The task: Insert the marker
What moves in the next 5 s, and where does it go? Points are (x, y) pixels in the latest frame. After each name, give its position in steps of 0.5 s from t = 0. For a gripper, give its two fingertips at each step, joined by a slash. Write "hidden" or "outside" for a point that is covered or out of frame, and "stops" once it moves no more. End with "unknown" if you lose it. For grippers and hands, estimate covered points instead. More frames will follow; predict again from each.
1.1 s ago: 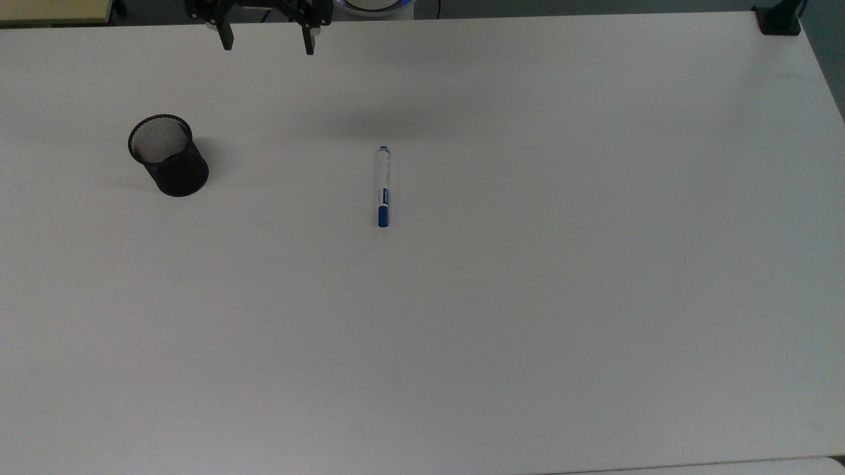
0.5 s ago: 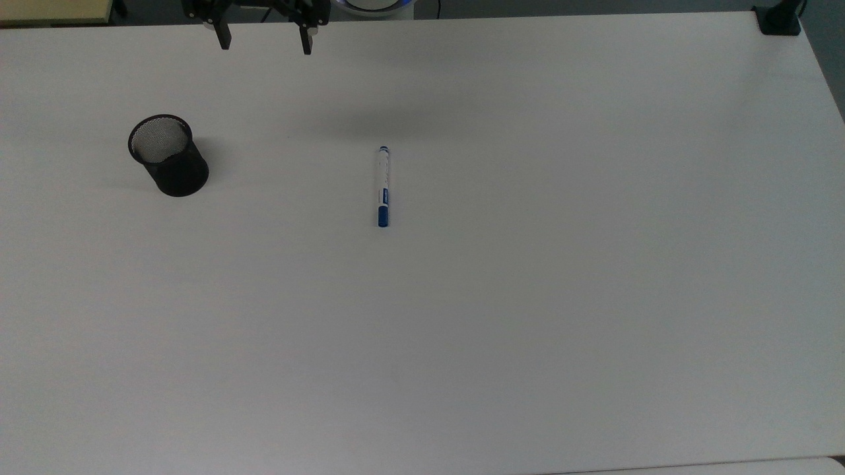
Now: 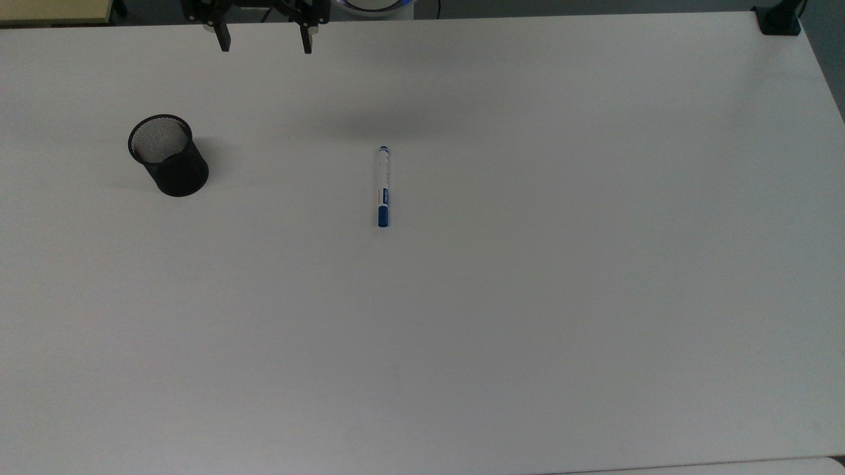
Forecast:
blue and white marker: (384, 187) (384, 187) (384, 187) (384, 187) (384, 187) (372, 185) (301, 167) (199, 131) (150, 131) (142, 142) (147, 151)
gripper: (230, 46)/(304, 48) (245, 90)/(314, 80) (321, 152)/(382, 148) (344, 198)/(392, 198) (353, 210)/(395, 211) (375, 216)/(384, 216) (290, 181)/(301, 182) (186, 136)/(198, 137) (133, 147)/(145, 150) (134, 175)/(146, 177) (132, 168)/(145, 172)

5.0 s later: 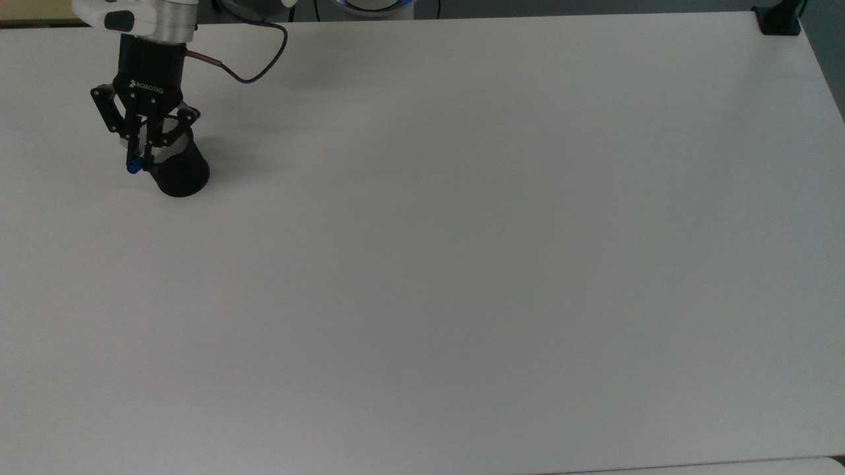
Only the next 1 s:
blue and white marker: (147, 150) (168, 158) (168, 158)
gripper: (134, 169)/(147, 172) (95, 136)/(156, 155) (134, 30)/(203, 48)

